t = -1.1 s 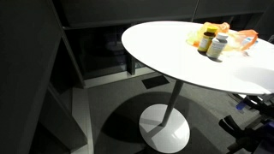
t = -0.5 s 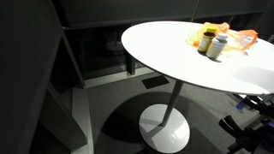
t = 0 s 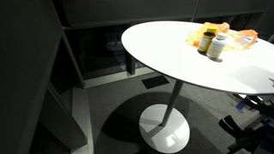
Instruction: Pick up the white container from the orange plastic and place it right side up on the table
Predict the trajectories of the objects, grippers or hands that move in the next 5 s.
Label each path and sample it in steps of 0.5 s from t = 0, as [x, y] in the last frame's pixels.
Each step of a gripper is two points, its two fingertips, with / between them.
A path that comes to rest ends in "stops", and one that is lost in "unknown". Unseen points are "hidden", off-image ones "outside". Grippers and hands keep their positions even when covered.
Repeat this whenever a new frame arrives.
white container: [226, 40] [226, 40] [226, 40] [226, 40] [226, 40] [226, 40] [226, 40] [226, 40] [235, 37] [247, 34] [256, 28]
orange plastic bag: [223, 38] [223, 38] [223, 38] [223, 38] [223, 38] [223, 38] [223, 38] [224, 38] [227, 39] [231, 40] [232, 40]
gripper: outside [272, 2]/[269, 4] [261, 9]/[257, 12] [251, 16]/[249, 20] [232, 27]/[234, 32] [223, 35]/[226, 40] [218, 41]/[220, 46] [217, 44]/[218, 47] [232, 37]/[233, 39] [252, 22]/[254, 24] [263, 13]/[266, 15]

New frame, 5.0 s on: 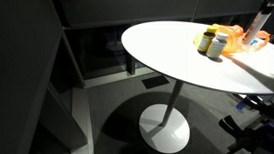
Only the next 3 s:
white container: [256, 28] [256, 28] [252, 36] [249, 44] [247, 48] stops
gripper: [263, 13]/[266, 15] [265, 11]/[271, 12] [260, 20]/[268, 22] [254, 29]/[261, 31] [250, 35]/[257, 38] [250, 31]/[261, 35] [252, 24]/[265, 28]

